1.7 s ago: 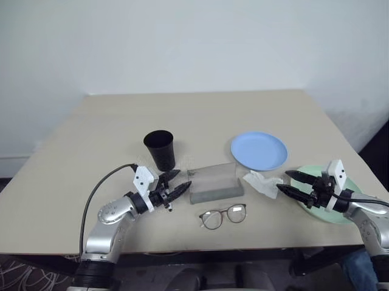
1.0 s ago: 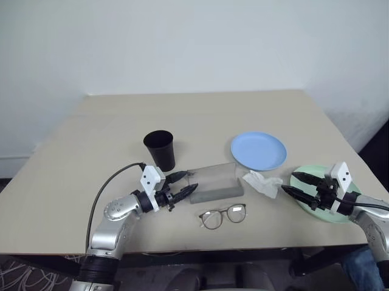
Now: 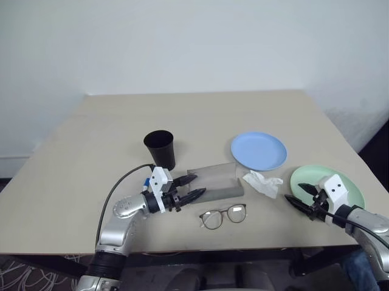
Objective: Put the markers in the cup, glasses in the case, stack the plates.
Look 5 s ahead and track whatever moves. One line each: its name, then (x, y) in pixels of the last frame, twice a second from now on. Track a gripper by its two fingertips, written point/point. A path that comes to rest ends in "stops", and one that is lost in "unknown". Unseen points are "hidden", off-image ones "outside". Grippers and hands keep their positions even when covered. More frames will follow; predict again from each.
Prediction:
green plate: (327, 194) (322, 187) (318, 178) (322, 162) (289, 149) (261, 141) (257, 148) stops
crumpled white tissue: (263, 184) (263, 184) (263, 184) (263, 184) (263, 184) (263, 184) (263, 184) (263, 184) (264, 180) (262, 178) (261, 166)
right gripper: (298, 184)/(284, 195) (294, 186)/(287, 192) (291, 184)/(289, 187) (294, 166)/(292, 169) (268, 159)/(267, 162) (247, 153)/(246, 158) (250, 153)/(245, 166) (266, 161)/(262, 178) (267, 170)/(262, 187) (266, 177)/(262, 188) (264, 166)/(261, 170)

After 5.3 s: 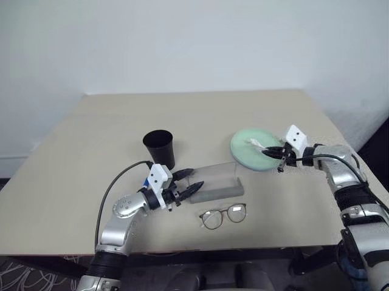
crumpled white tissue: (264, 148) (260, 156) stops
eyeglasses: (224, 216) (224, 216) (224, 216) (224, 216) (222, 216) (222, 216) (222, 214) (223, 212) (224, 210) stops
left gripper: (194, 169)/(204, 181) (193, 170)/(203, 182) (202, 177)/(208, 191) (213, 185)/(215, 201) (223, 196)/(222, 214) (225, 202)/(224, 219) (227, 203)/(226, 219) (227, 203)/(227, 214) (229, 197)/(229, 205) (230, 190)/(231, 196) (229, 192)/(228, 202)
right gripper: (264, 148)/(261, 152) (269, 144)/(260, 159) (266, 149)/(258, 165) (262, 160)/(255, 176) (259, 166)/(252, 183) (258, 171)/(251, 189) (259, 178)/(254, 198) (260, 179)/(254, 198) (261, 177)/(255, 196) (262, 176)/(255, 195) (261, 173)/(255, 192)

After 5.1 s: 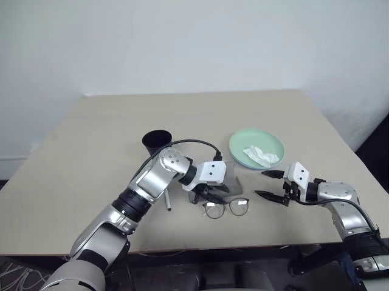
eyeglasses: (226, 208) (226, 208) (226, 208) (228, 209) (233, 207) (226, 194) (220, 181) (215, 178) (214, 182) (211, 185) (213, 187)
left gripper: (229, 192)/(227, 204) (229, 196)/(227, 209) (230, 199)/(228, 210) (230, 202)/(229, 205) (235, 200)/(233, 203) (228, 187)/(227, 190) (222, 175)/(220, 177) (216, 172)/(215, 175) (216, 176)/(215, 179) (213, 179)/(212, 182) (215, 177)/(215, 191)
right gripper: (261, 173)/(255, 191) (261, 172)/(254, 190) (260, 172)/(253, 190) (260, 172)/(253, 190) (264, 172)/(257, 190) (267, 174)/(260, 191) stops

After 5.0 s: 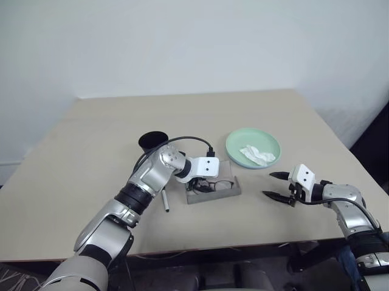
grey glasses case: (211, 183) (212, 184) (212, 186) (213, 190) (213, 192) stops
black-capped marker: (165, 196) (165, 196) (165, 196) (165, 196) (165, 196) (165, 196) (165, 196) (164, 197) (163, 197) (162, 196) (173, 180)
left gripper: (215, 177)/(215, 191) (218, 163)/(217, 170) (218, 161)/(217, 165) (216, 174)/(215, 177) (213, 181)/(213, 184) (200, 166)/(202, 168) (172, 174)/(178, 176) (156, 181)/(172, 183) (156, 184)/(171, 184) (162, 183)/(166, 183) (177, 167)/(181, 168)
right gripper: (269, 174)/(262, 192) (268, 174)/(261, 192) (266, 172)/(258, 190) (263, 169)/(256, 187) (260, 166)/(253, 186) (254, 166)/(249, 185) (244, 163)/(241, 183) (242, 165)/(239, 185) stops

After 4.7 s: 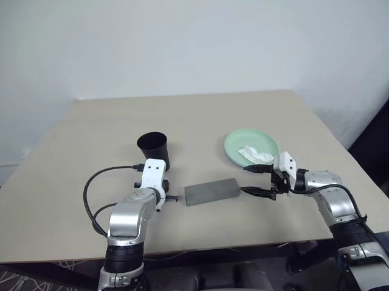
black-capped marker: (160, 195) (181, 170) (154, 112) hidden hidden hidden (151, 159) (151, 159) hidden hidden hidden
blue-capped marker: hidden hidden (137, 202) (137, 202) (136, 202) (134, 202) (134, 202) (133, 203) (156, 191) (179, 161) (157, 110)
left gripper: (162, 181)/(166, 181) (186, 158)/(191, 159) (156, 95)/(162, 97) (145, 97)/(159, 100) (130, 103)/(149, 106) (115, 141)/(136, 144) (123, 186)/(148, 189) (128, 191)/(145, 193) (156, 180)/(167, 182) (183, 150)/(188, 154) (160, 97)/(167, 100)
right gripper: (243, 168)/(240, 188) (243, 166)/(239, 186) (242, 154)/(238, 175) (244, 154)/(240, 174) (245, 153)/(241, 174) (243, 154)/(239, 175) (239, 156)/(236, 176) (240, 157)/(237, 177) (239, 156)/(236, 176) (238, 155)/(235, 176) (240, 144)/(237, 165)

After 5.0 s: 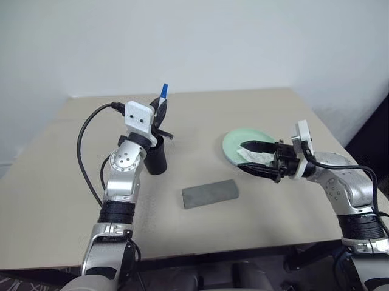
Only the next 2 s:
blue-capped marker: (157, 110) (151, 114) hidden hidden (157, 158)
left gripper: (160, 97)/(167, 100) (150, 99)/(157, 101) (144, 101)/(167, 107) (159, 121)/(176, 131) (163, 165)/(176, 176)
right gripper: (240, 144)/(237, 165) (246, 146)/(241, 166) (247, 146)/(242, 166) (249, 154)/(243, 172) (261, 170)/(253, 185)

